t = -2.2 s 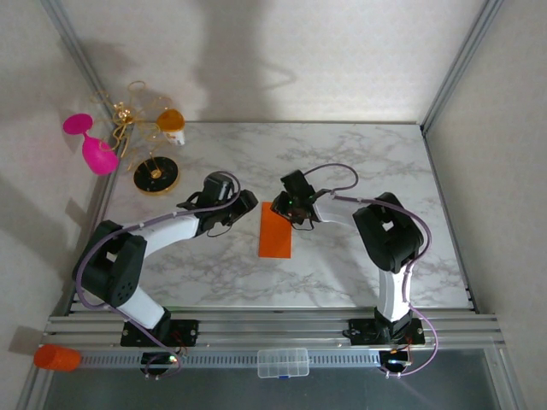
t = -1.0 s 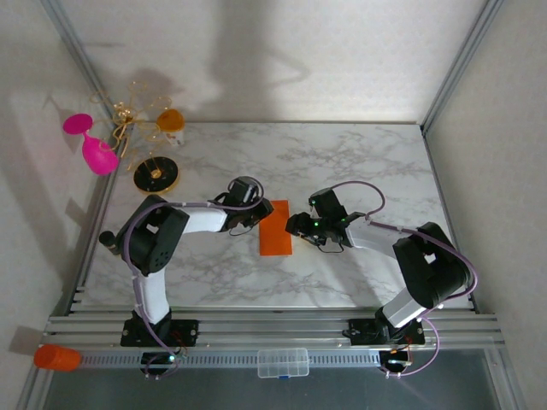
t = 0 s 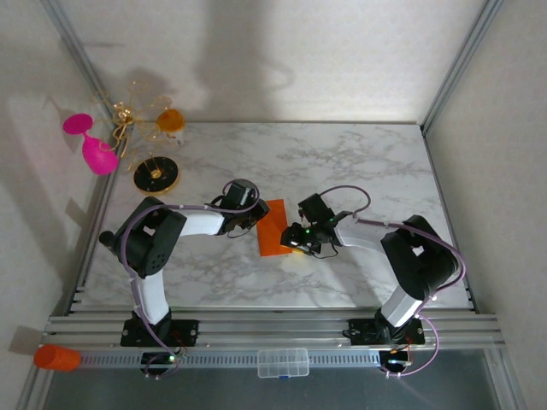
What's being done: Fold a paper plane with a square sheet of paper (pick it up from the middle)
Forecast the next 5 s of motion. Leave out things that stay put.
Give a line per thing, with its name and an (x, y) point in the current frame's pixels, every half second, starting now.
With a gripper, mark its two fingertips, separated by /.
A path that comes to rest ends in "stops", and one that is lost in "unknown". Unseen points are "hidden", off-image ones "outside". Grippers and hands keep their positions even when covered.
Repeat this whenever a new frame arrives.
robot's left gripper: (261, 215)/(266, 210) (260, 215)/(265, 211) (258, 216)/(262, 212) (257, 216)/(263, 210) (260, 228)/(266, 224) stops
robot's right gripper: (283, 245)/(293, 249) (279, 247)/(288, 251) (277, 244)/(286, 247) (277, 244)/(287, 247) (281, 231)/(290, 233) (279, 241)/(288, 244) (276, 237)/(284, 241) (272, 236)/(281, 239) (274, 235)/(280, 237) (279, 238)/(285, 240) (272, 233)/(279, 236)

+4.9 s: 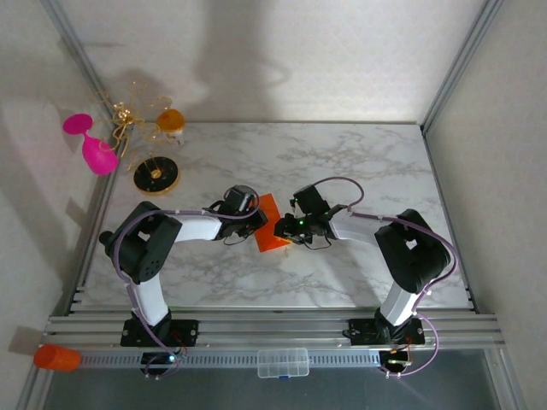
robot's right gripper: (275, 235)/(282, 238) (271, 227)/(279, 230) (273, 229)/(280, 232) (278, 236)/(282, 238) (283, 238)/(285, 240) (285, 236)/(286, 237) (290, 241)/(290, 241) (279, 231)/(279, 231) (270, 228)/(270, 229) stops

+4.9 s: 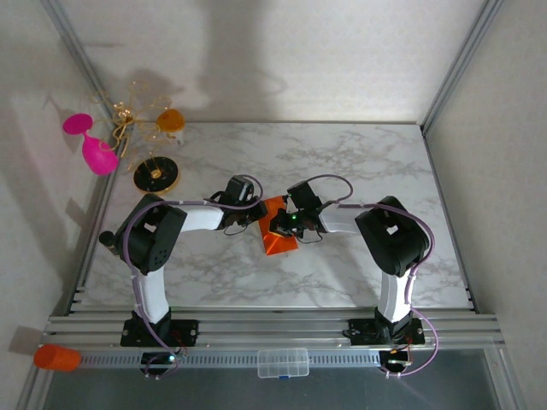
robot's left gripper: (262, 213)/(265, 212) (262, 213)/(265, 212) (262, 213)/(265, 212) (255, 210)/(259, 207) (247, 211)/(251, 208) (266, 221)/(266, 220) (265, 225)/(265, 225) (263, 228)/(263, 228) (263, 228)/(263, 228) (264, 227)/(264, 227) (267, 222)/(267, 222)
robot's right gripper: (270, 231)/(270, 232) (270, 232)/(270, 232) (270, 232)/(270, 233) (265, 230)/(270, 232) (263, 229)/(270, 232) (270, 232)/(270, 232) (270, 232)/(270, 232) (270, 232)/(270, 232) (272, 224)/(273, 225) (279, 226)/(279, 226) (297, 216)/(298, 216)

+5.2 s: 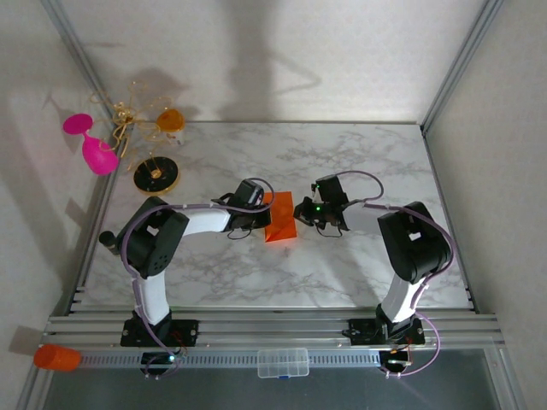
robot's left gripper: (267, 220)/(267, 220) (267, 220)/(267, 220) (267, 217)/(268, 216) (275, 227)/(277, 226) (273, 238)/(275, 237) (271, 239)/(273, 238) (272, 237)/(274, 236) (275, 229)/(277, 228) (273, 235)/(275, 234) (272, 237)/(274, 236) (269, 241)/(271, 240)
robot's right gripper: (294, 216)/(294, 216) (281, 222)/(281, 222) stops

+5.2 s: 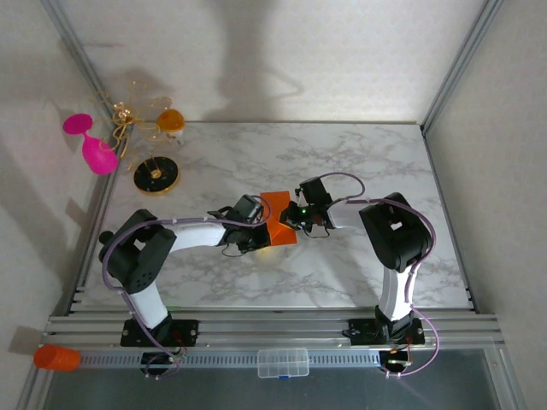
robot's left gripper: (267, 244)/(268, 244) (271, 228)/(273, 227) (268, 237)/(269, 237) (268, 237)/(269, 237) (268, 237)/(268, 237) (268, 234)/(268, 234) (265, 240)/(265, 239) (265, 239)/(265, 239) (265, 239)/(265, 239) (271, 229)/(271, 229) (278, 224)/(279, 224)
robot's right gripper: (281, 224)/(281, 224) (281, 223)/(281, 224) (280, 223)/(281, 223) (278, 222)/(279, 222) (273, 231)/(274, 231) (273, 231)/(273, 231) (273, 230)/(274, 230) (287, 208)/(288, 209) (286, 217)/(286, 217) stops

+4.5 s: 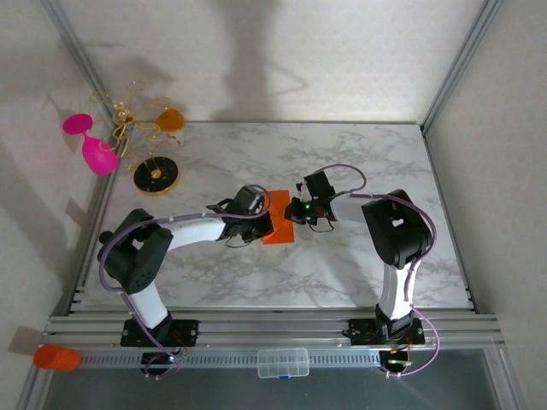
robot's left gripper: (270, 230)/(271, 230) (278, 224)/(279, 224) (280, 226)/(281, 226) (278, 229)/(278, 229) (275, 232)/(275, 232) (270, 238)/(271, 238) (265, 242)/(265, 242) (260, 246)/(260, 246) (263, 227)/(263, 227) (267, 212)/(268, 212) (263, 217)/(263, 217)

